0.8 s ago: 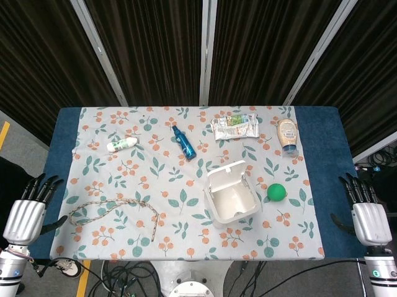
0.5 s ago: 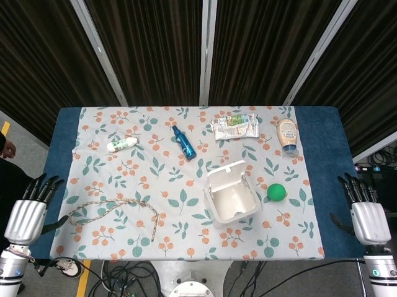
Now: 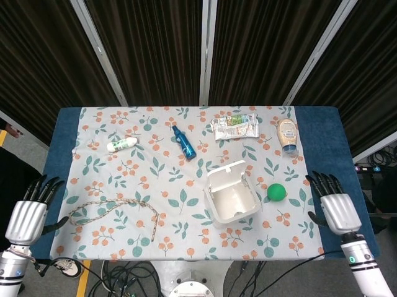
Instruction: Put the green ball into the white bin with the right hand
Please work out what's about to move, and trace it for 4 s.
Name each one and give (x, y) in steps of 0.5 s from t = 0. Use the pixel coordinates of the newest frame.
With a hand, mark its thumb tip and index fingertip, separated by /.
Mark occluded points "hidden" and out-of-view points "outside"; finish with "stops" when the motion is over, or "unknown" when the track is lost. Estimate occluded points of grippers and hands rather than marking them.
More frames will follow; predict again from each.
green ball: (277, 192) (277, 192) (277, 192) (278, 192) (286, 187) (269, 192) (238, 195) (221, 201) (218, 207)
right robot hand: (309, 212)/(306, 176) (288, 207)/(280, 174) (279, 204)/(269, 175) (279, 202)/(271, 179) (287, 198)/(280, 176) (273, 203)/(262, 180) (256, 208)/(241, 180) (287, 206)/(279, 171) (331, 210)/(336, 172)

